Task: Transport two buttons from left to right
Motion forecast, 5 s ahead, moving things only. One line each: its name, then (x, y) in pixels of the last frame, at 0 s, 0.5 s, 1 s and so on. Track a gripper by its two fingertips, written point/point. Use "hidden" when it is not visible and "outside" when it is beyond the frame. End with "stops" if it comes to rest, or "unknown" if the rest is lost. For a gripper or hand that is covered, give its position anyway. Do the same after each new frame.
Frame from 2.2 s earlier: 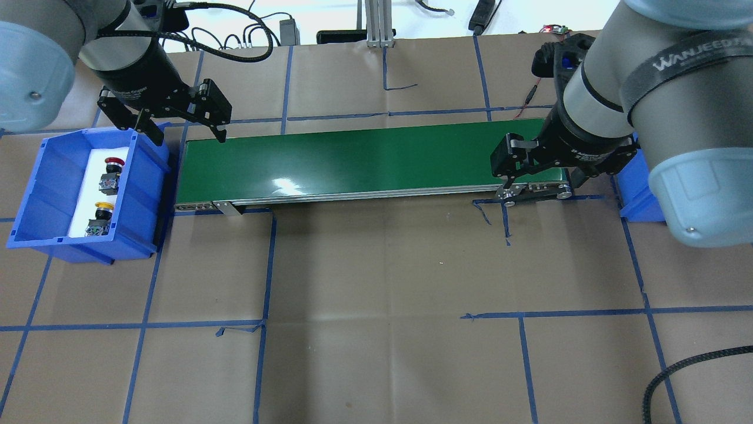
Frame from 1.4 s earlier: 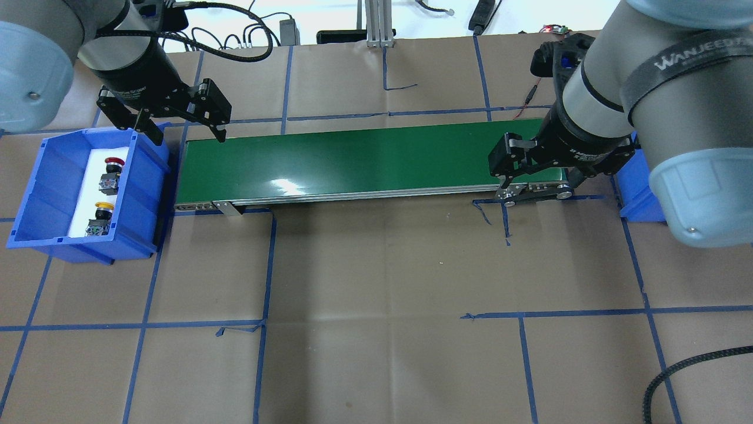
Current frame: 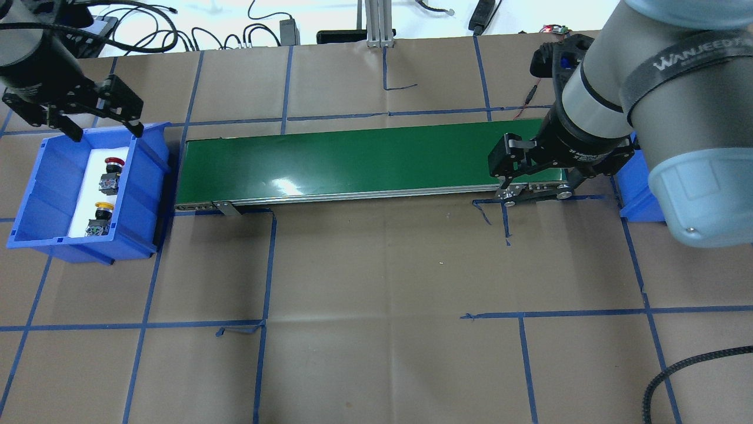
yellow-capped push button: (100, 219) (100, 219) (100, 219) (100, 219) (100, 219) (100, 219) (100, 219) (99, 219) (94, 215) (74, 200) (55, 172)
robot's left gripper: (84, 137)/(141, 133) outside/(49, 159) outside/(29, 194) (5, 214)/(52, 211) (35, 209)/(79, 209) (60, 219)/(100, 218) (73, 228)/(113, 228) (80, 231)/(118, 231) (90, 229)/(108, 229) (67, 210)/(86, 209) (25, 189)/(46, 189)

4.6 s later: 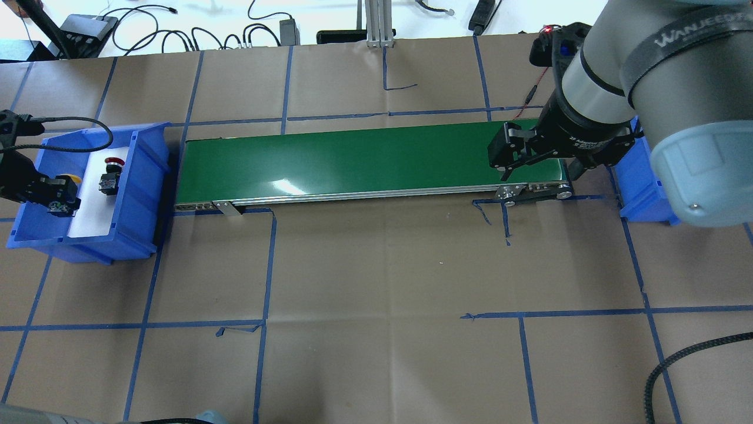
yellow-capped push button: (65, 196) (53, 165) (44, 135) (125, 128) (192, 137) (217, 148) (231, 157) (244, 160) (255, 159) (266, 158) (277, 157)
robot's left gripper: (58, 205)/(77, 204) (19, 184)/(40, 183) (37, 146)/(58, 146) (119, 137)/(140, 137) (190, 146)/(210, 145) (216, 159)/(234, 158) (214, 161)/(239, 159) (188, 139)/(231, 136) (159, 119)/(208, 116) (109, 112)/(160, 108) (42, 128)/(90, 125)

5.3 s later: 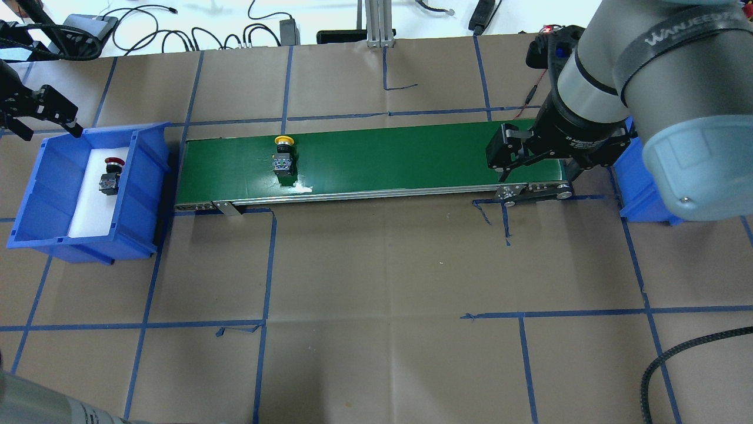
yellow-capped push button: (284, 157) (294, 156) (305, 155) (316, 154) (326, 153) (336, 152) (346, 152) (356, 151) (366, 150) (377, 150) (387, 149)
red-capped push button: (112, 175) (112, 175) (112, 175) (112, 175) (112, 175) (110, 174) (97, 166) (69, 153) (78, 142) (132, 135) (178, 138)
robot's left gripper: (32, 136)/(78, 133) (49, 138)/(92, 135) (71, 149)/(111, 147) (90, 168)/(128, 166) (97, 176)/(133, 173) (106, 172)/(124, 171) (100, 164)/(114, 163) (67, 146)/(82, 144) (60, 140)/(76, 138) (128, 130)/(145, 129) (177, 135)/(193, 134)

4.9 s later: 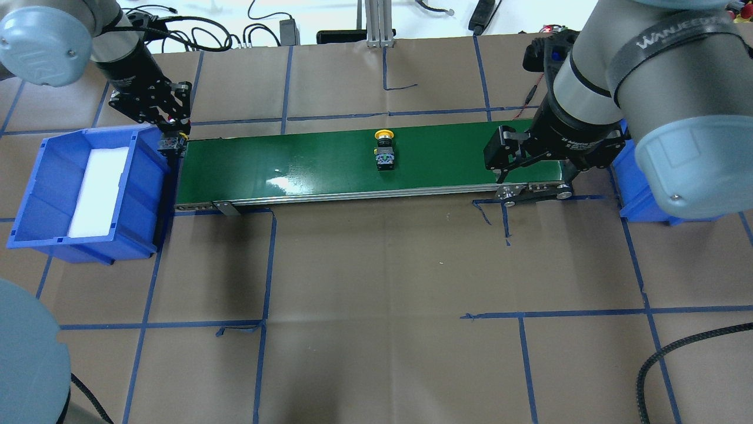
yellow-capped push button: (385, 150) (396, 148) (405, 148) (416, 147) (427, 146) (437, 146) (448, 145) (459, 145) (471, 145) (478, 144) (491, 140)
red-capped push button: (173, 135) (194, 149) (207, 163) (216, 166) (227, 166) (238, 164) (248, 164) (259, 163) (270, 163) (281, 163) (291, 161)
robot's left gripper: (171, 133)/(187, 131) (192, 147)/(207, 145) (203, 158)/(218, 157) (190, 148)/(220, 146) (155, 122)/(201, 117) (145, 123)/(201, 118) (159, 148)/(217, 144) stops
robot's right gripper: (501, 177)/(563, 177) (501, 178)/(562, 178) (501, 178)/(562, 178) (501, 177)/(562, 177) (498, 176)/(558, 176) (486, 144)/(541, 144) (475, 120)/(525, 120) (458, 125)/(504, 128) (455, 137)/(498, 140) (457, 142)/(493, 144) (481, 144)/(501, 144)

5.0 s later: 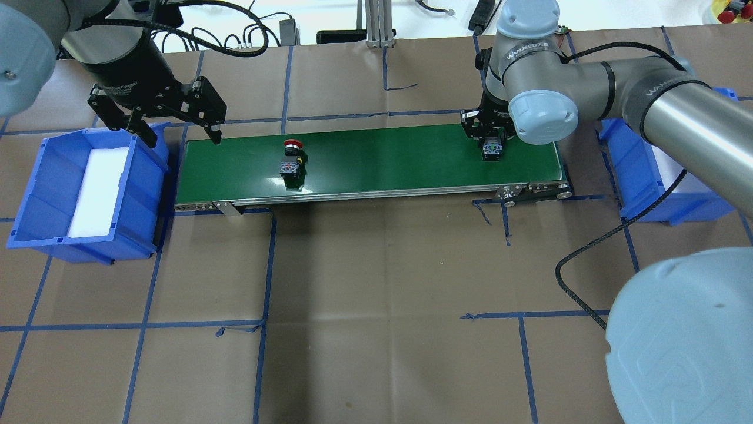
yellow-capped push button: (492, 140) (561, 116) (683, 97) (726, 117) (695, 153) (679, 172) (676, 174) stops
red-capped push button: (292, 161) (302, 161) (313, 160) (324, 159) (335, 157) (346, 156) (357, 155) (368, 155) (378, 154) (389, 153) (400, 152)
robot's right gripper: (482, 143)/(502, 142) (533, 110)/(554, 108) (673, 88)/(697, 85) (711, 117)/(733, 113) (677, 158)/(697, 155) (665, 176)/(684, 173) (660, 180)/(687, 177) (680, 149)/(727, 142) (709, 108)/outside (650, 88)/(709, 83) (560, 91)/(621, 89)

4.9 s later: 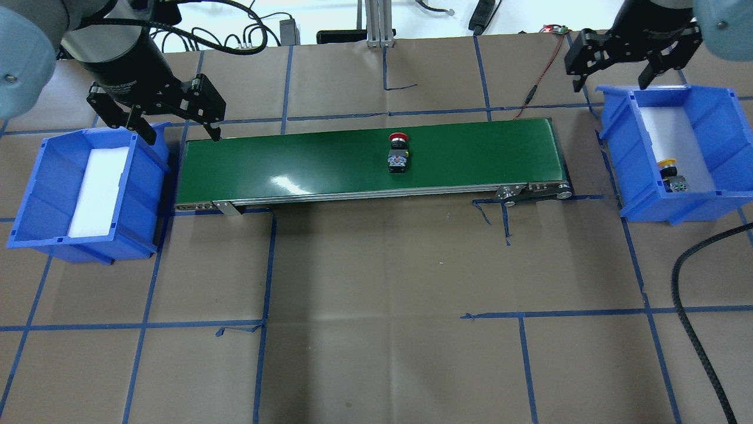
red-capped push button: (398, 152) (409, 151) (420, 151) (430, 150) (441, 150) (452, 149) (463, 149) (475, 147) (486, 147) (495, 146) (558, 114)
robot's right gripper: (580, 88)/(641, 85) (517, 114)/(576, 111) (505, 115)/(560, 112) (498, 123)/(550, 121) (483, 129)/(532, 133) (476, 129)/(522, 133) (468, 130)/(512, 135) (463, 134)/(505, 139) (463, 144)/(504, 149) (483, 153)/(503, 155) (542, 123)/(564, 124)

